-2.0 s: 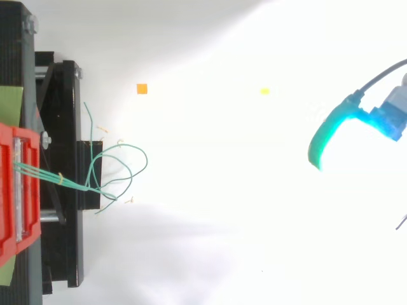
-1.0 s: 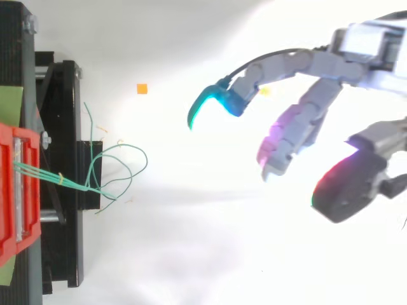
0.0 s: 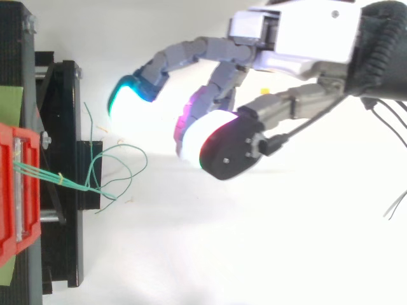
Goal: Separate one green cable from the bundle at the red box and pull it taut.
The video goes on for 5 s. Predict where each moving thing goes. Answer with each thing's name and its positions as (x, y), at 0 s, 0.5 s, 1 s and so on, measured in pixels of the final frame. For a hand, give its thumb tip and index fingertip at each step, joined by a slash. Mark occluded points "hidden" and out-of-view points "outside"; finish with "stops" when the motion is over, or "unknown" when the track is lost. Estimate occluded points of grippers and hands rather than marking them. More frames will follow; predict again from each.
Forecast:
green cable: (89, 175) (89, 175) (89, 175) (87, 182) (82, 201) (81, 219) (81, 235) (81, 246) (89, 257) (90, 265) (97, 261)
green cable: (97, 180) (97, 180) (96, 181) (94, 188) (89, 208) (88, 225) (87, 242) (86, 253) (93, 263) (100, 269) (107, 262)
green cable: (99, 170) (99, 170) (98, 171) (97, 178) (93, 197) (92, 215) (92, 233) (91, 245) (97, 257) (102, 266) (108, 263)
robot hand with glowing fingertips: (188, 158)/(123, 130) (149, 161)/(87, 131) (133, 201)/(80, 157) (121, 240)/(72, 188) (115, 265)/(59, 206) (125, 276)/(55, 225) (139, 283)/(51, 243) (142, 295)/(48, 259) (164, 302)/(63, 279) (176, 304)/(74, 291) (176, 304)/(93, 296)

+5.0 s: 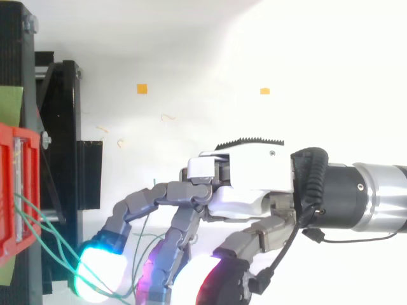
green cable: (97, 261) (107, 255) (113, 257) (114, 254) (112, 247) (111, 238) (111, 230) (111, 226) (111, 222) stops
green cable: (107, 262) (114, 259) (118, 258) (108, 215) (103, 191) (105, 191) (107, 189) (109, 187) (110, 184) stops
green cable: (108, 263) (116, 261) (122, 263) (121, 262) (119, 256) (119, 248) (118, 241) (119, 237) (119, 233) (120, 232) (125, 232)
robot hand with glowing fingertips: (176, 304)/(93, 296) (176, 304)/(109, 294) (175, 304)/(120, 297) (165, 304)/(125, 299) (155, 300)/(127, 293) (146, 291)/(130, 283) (141, 282)/(132, 274) (139, 272)/(133, 268) (138, 262)/(135, 263) (138, 263)/(136, 258) (141, 271)/(138, 257)

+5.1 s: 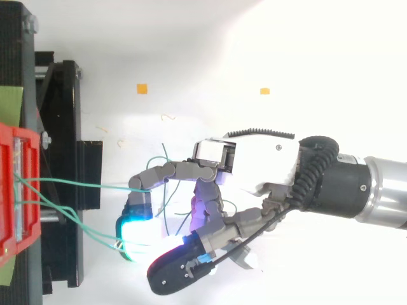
green cable: (113, 220) (114, 217) (114, 214) (114, 212) (114, 214) (116, 217) (121, 223) (128, 232) (133, 233) (137, 234) (141, 235)
green cable: (112, 183) (114, 182) (116, 181) (116, 180) (116, 182) (116, 184) (119, 189) (124, 197) (128, 199) (131, 200) (134, 198)
green cable: (126, 232) (126, 232) (123, 231) (108, 217) (96, 198) (100, 198) (105, 200) (109, 201) (112, 201) (114, 199) (116, 200)
robot hand with glowing fingertips: (141, 272)/(139, 257) (156, 283)/(143, 254) (141, 257)/(145, 251) (147, 264)/(147, 250) (144, 261)/(147, 253) (141, 261)/(146, 255) (151, 270)/(155, 262) (167, 280)/(170, 272) (178, 282)/(180, 274) (188, 283)/(188, 275) (195, 286)/(194, 277)

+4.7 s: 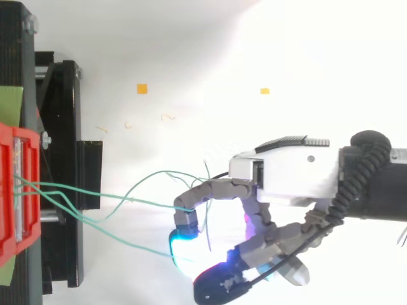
green cable: (139, 234) (142, 236) (146, 239) (139, 240) (132, 242) (125, 249) stops
green cable: (132, 200) (135, 197) (139, 194) (133, 194) (127, 194) (123, 199) stops
green cable: (114, 199) (118, 201) (121, 204) (118, 201) (114, 198) (113, 205) stops
robot hand with glowing fingertips: (191, 283)/(191, 275) (197, 288)/(196, 278) (203, 292)/(202, 280) (194, 295)/(191, 283) (185, 299)/(181, 287) (177, 304)/(169, 295) stops

